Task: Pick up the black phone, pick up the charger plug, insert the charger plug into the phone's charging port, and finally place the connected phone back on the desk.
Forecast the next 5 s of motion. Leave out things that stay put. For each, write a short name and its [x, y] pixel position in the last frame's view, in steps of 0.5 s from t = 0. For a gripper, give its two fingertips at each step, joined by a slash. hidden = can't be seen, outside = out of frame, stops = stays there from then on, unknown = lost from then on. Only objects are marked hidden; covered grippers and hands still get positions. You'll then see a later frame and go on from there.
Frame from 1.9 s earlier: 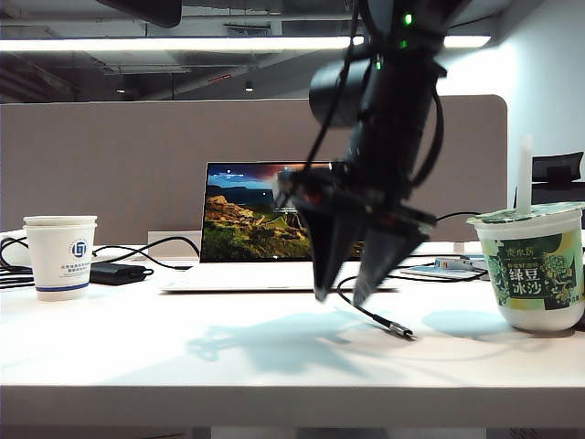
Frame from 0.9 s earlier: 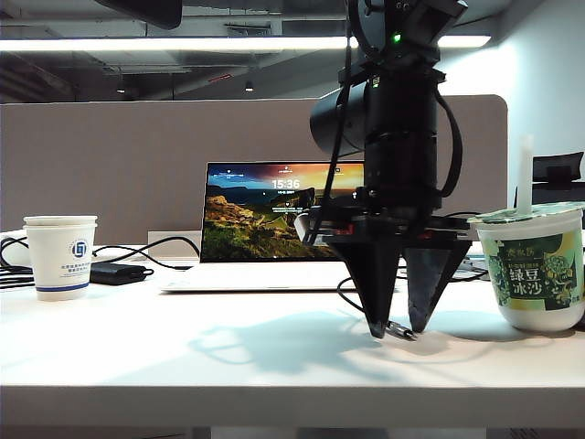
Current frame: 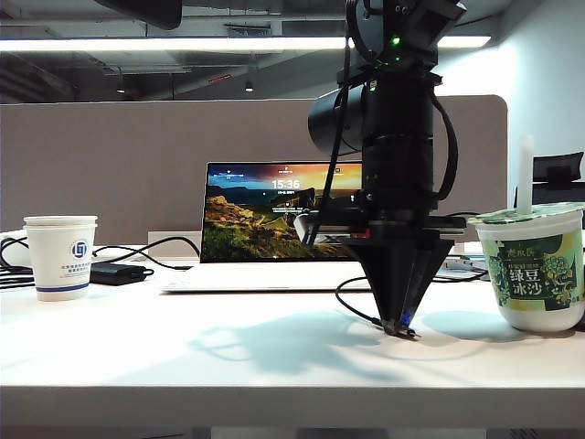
silver charger plug on black cable: [400, 330] [382, 333] [367, 334] stops
robot's right gripper: [390, 341]/[397, 339] [376, 338]/[384, 338] [319, 285]/[323, 286] [325, 290]/[371, 294] [334, 315]/[376, 316] [344, 332]/[380, 330] [337, 332]/[376, 328] [335, 330]/[375, 326] [327, 333]/[366, 328] [338, 343]/[372, 338] [354, 340]/[361, 339]

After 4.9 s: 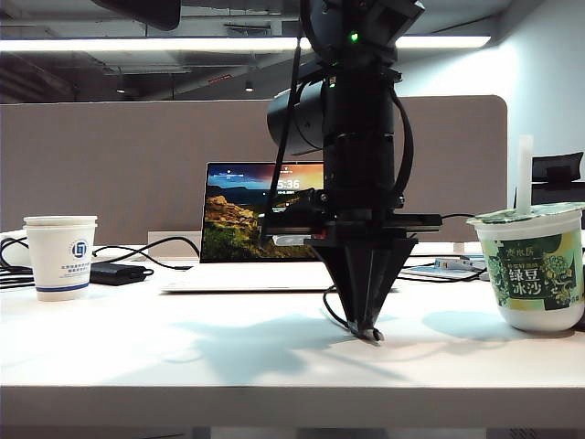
silver charger plug on black cable: [367, 333] [345, 321] [308, 233] [285, 130] [202, 261] [175, 306] stops
robot's right gripper: [354, 340]/[361, 339] [339, 342]/[346, 342] [294, 233]/[300, 236] [282, 122]/[286, 127] [245, 60]/[251, 75] [243, 74]/[251, 90] [220, 162]/[231, 173] [153, 190]/[185, 214] [152, 240]/[184, 264] [151, 210]/[178, 233] [157, 262]/[186, 282]

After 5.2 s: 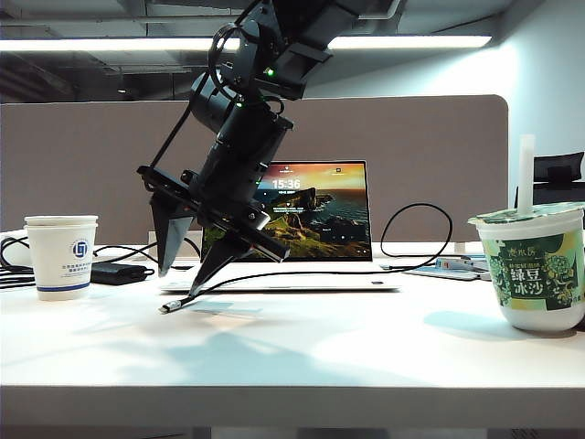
silver charger plug on black cable: [173, 305] [172, 305] [170, 305] [190, 301] [216, 295] [198, 300] [195, 301] [205, 301] [313, 264] [327, 270] [317, 308]
robot's right gripper: [158, 277]/[188, 297] [158, 292]/[189, 311] [163, 308]/[173, 315] [187, 311]/[192, 313] [233, 247]/[237, 250] [250, 142]/[264, 152] [194, 260]/[225, 276] [209, 297]/[213, 299] [303, 278]/[308, 279] [313, 278]/[318, 279] [295, 287]/[325, 295]

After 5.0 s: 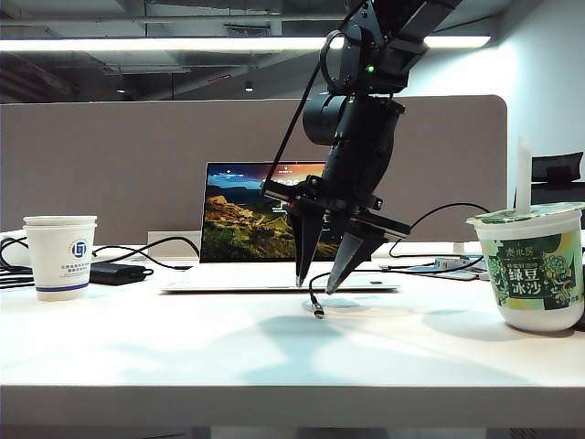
silver charger plug on black cable: [317, 309] [317, 309] [317, 309] [317, 309] [317, 309] [323, 310] [333, 311] [333, 311] [333, 311] [334, 309] [336, 305]
robot's right gripper: [295, 287]/[326, 296] [293, 296]/[330, 304] [288, 303]/[326, 309] [294, 311]/[332, 314] [309, 315]/[316, 316] [318, 287]/[321, 288] [292, 211]/[339, 224] [304, 291]/[342, 298] [306, 295]/[341, 300] [312, 311]/[338, 314] [324, 312]/[330, 313]

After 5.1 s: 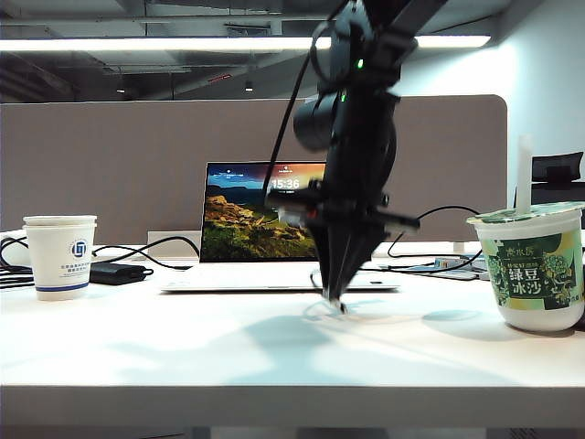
silver charger plug on black cable: [336, 304] [332, 313] [332, 313] [332, 313] [332, 313] [332, 313] [330, 313] [327, 311] [332, 267] [331, 181] hidden
robot's right gripper: [326, 304]/[332, 305] [320, 158]/[323, 159] [306, 245]/[347, 256] [317, 278]/[353, 280] [315, 298]/[350, 292] [315, 314]/[351, 307] [312, 323]/[347, 314] [322, 321]/[329, 319] [325, 271]/[332, 270] [328, 102]/[335, 104] outside

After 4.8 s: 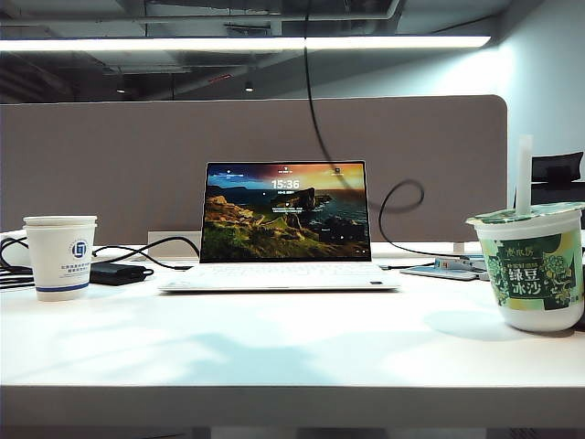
robot's right gripper: outside outside outside outside outside outside outside [343, 59]/[361, 66] [401, 199]/[447, 198] [414, 237]/[458, 236] [424, 288]/[460, 286]

